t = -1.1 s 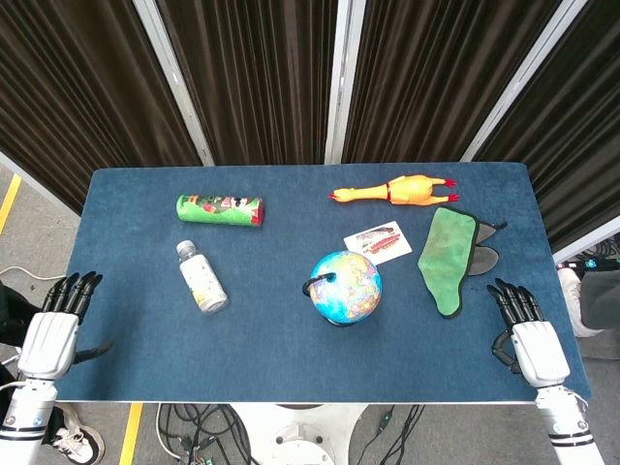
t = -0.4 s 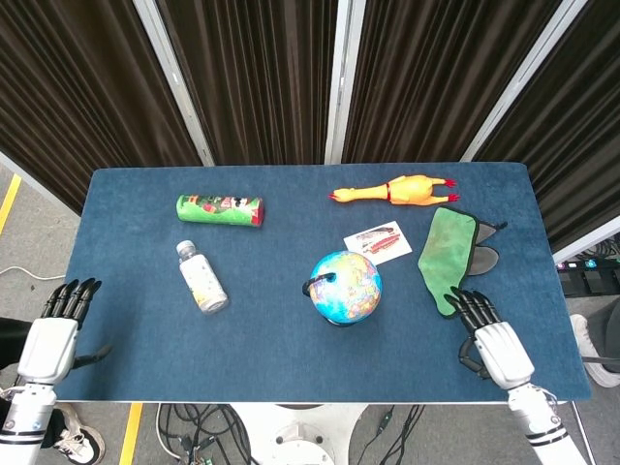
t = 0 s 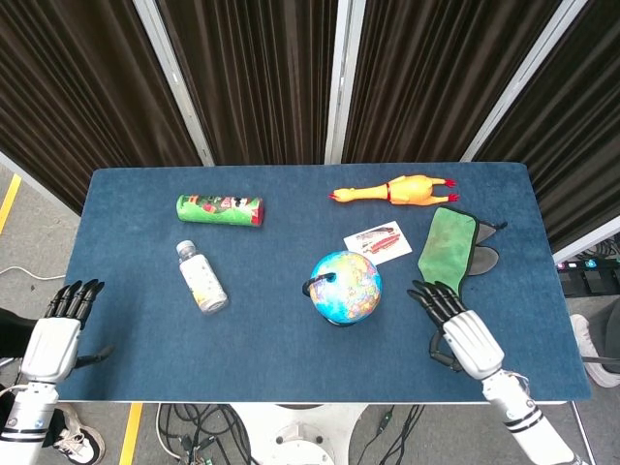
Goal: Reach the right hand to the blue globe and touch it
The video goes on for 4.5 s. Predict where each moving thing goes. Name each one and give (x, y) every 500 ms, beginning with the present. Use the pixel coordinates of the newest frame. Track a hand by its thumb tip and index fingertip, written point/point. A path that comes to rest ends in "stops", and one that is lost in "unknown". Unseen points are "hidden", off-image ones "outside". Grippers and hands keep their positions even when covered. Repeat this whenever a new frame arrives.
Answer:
left robot hand: (113, 348)/(104, 282) (110, 349)/(100, 283) (108, 349)/(98, 283) (106, 350)/(95, 283) (107, 350)/(96, 284) (106, 350)/(95, 284) stops
right robot hand: (439, 332)/(408, 291) (415, 325)/(383, 285) (405, 312)/(374, 272) (407, 289)/(376, 252) (421, 310)/(389, 271) (415, 317)/(382, 280) (404, 299)/(373, 262) (400, 277)/(370, 242) (422, 315)/(388, 277) (409, 317)/(376, 279)

